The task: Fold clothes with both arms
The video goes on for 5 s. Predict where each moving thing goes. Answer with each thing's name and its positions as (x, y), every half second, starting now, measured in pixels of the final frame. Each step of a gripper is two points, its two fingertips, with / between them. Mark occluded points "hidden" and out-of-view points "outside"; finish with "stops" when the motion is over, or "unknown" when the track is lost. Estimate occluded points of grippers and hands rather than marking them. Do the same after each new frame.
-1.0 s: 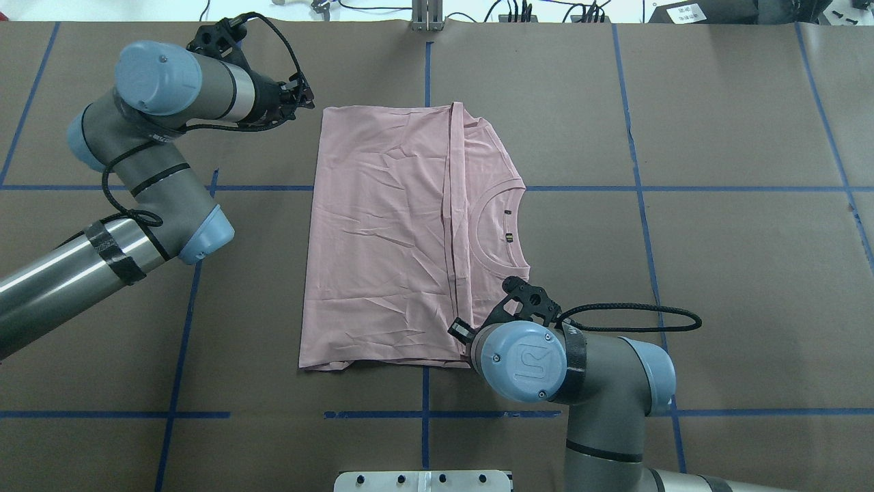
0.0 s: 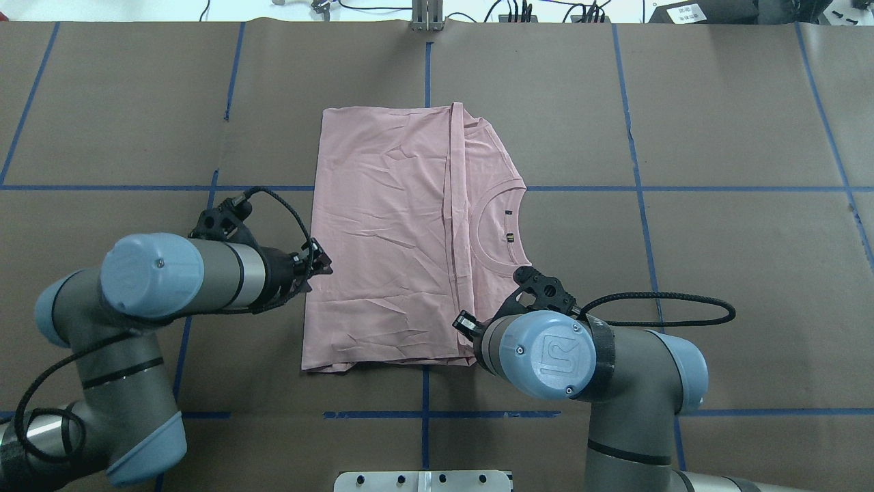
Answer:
pink T-shirt: (408, 235) (408, 235) (408, 235) (408, 235) (409, 235) (413, 239) (433, 298) (441, 292) (448, 255) (447, 248) (446, 241)
robot's left gripper: (311, 287)/(330, 271) (307, 360)/(330, 340) (304, 369)/(328, 348) (302, 374)/(326, 354) (306, 370)/(316, 361) (317, 365)/(318, 364) (321, 396)/(322, 395) (335, 373)/(336, 373) (342, 271)/(343, 271) (333, 219)/(334, 218) (333, 180)/(334, 180)
robot's right gripper: (482, 342)/(482, 342) (483, 343)/(483, 344) (483, 343)/(483, 343) (483, 343)/(484, 343) (483, 343)/(484, 343) (486, 345)/(486, 345) (518, 404)/(518, 405) (537, 357)/(537, 357) (521, 246)/(522, 246) (504, 196)/(504, 196) (502, 177)/(502, 177)

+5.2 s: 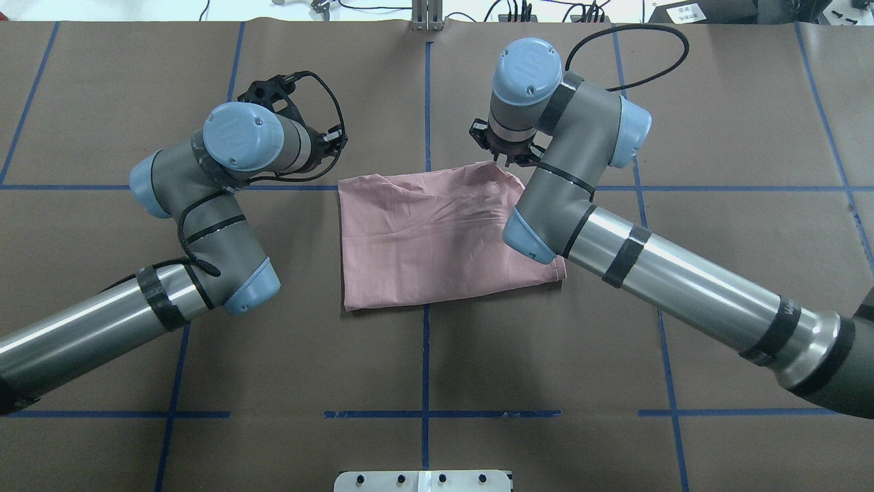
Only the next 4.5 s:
robot's left gripper: (320, 156)/(333, 149) (293, 129)/(332, 110) (262, 131)/(307, 119) (126, 132)/(174, 140) outside/(1, 170) outside outside outside outside outside
robot's right gripper: (501, 156)/(507, 159) (505, 102)/(546, 117) (602, 83)/(650, 94) (745, 87)/(794, 90) (866, 143)/outside outside outside outside stops

